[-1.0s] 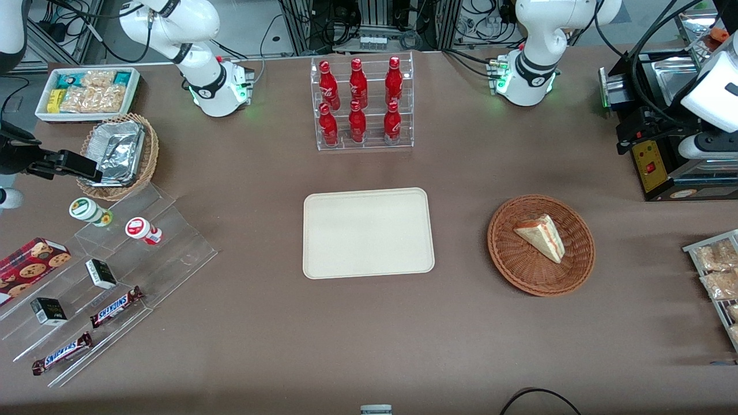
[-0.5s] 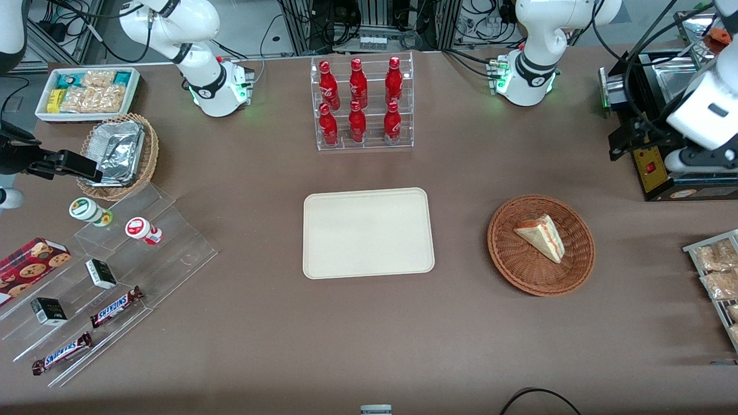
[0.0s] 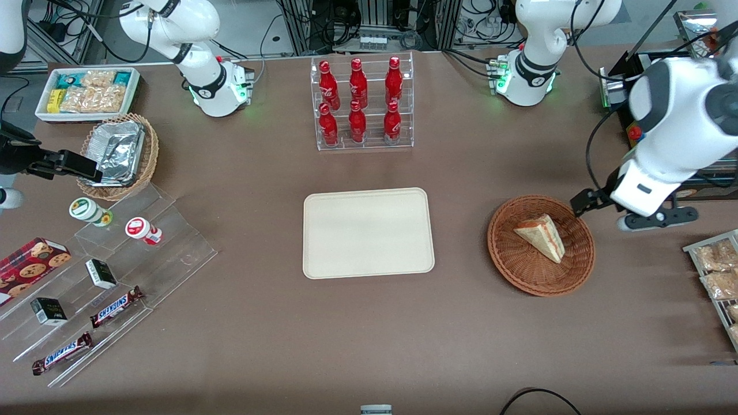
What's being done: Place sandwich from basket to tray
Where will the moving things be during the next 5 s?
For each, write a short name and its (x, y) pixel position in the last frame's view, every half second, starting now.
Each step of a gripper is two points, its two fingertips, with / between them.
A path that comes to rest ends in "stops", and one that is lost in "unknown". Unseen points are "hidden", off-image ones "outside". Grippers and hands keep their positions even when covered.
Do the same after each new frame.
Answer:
triangular sandwich: (542, 237) (542, 237) (542, 237) (542, 237) (522, 236) (496, 233) (463, 231) (421, 229) (378, 227) (367, 227) (366, 227)
gripper: (578, 213)/(616, 207) (556, 228)/(584, 213) (539, 237)/(562, 220) (533, 239)/(554, 223) (539, 237)/(548, 230) (527, 226)/(533, 222) (441, 214)/(449, 212) (383, 214)/(390, 214) (359, 213)/(365, 214) (366, 216)/(371, 217) (360, 219)/(373, 220)

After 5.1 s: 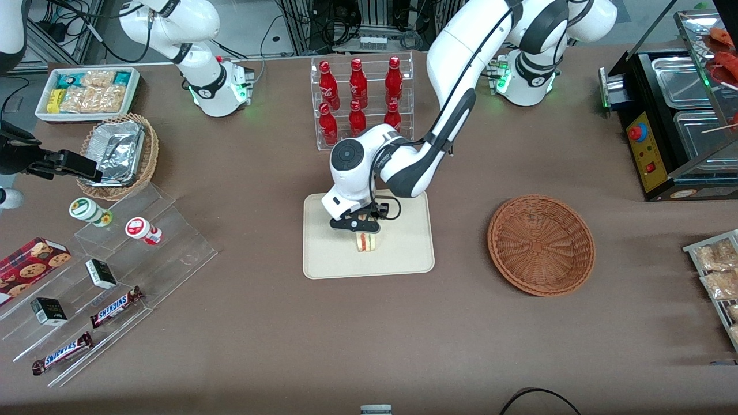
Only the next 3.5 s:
gripper: (357, 219)/(375, 221) (340, 221)/(372, 220) (386, 206)/(426, 197) (481, 181)/(525, 172) (563, 168)/(610, 163) (603, 172)/(651, 171) (612, 177)/(662, 178) (614, 177)/(664, 178)

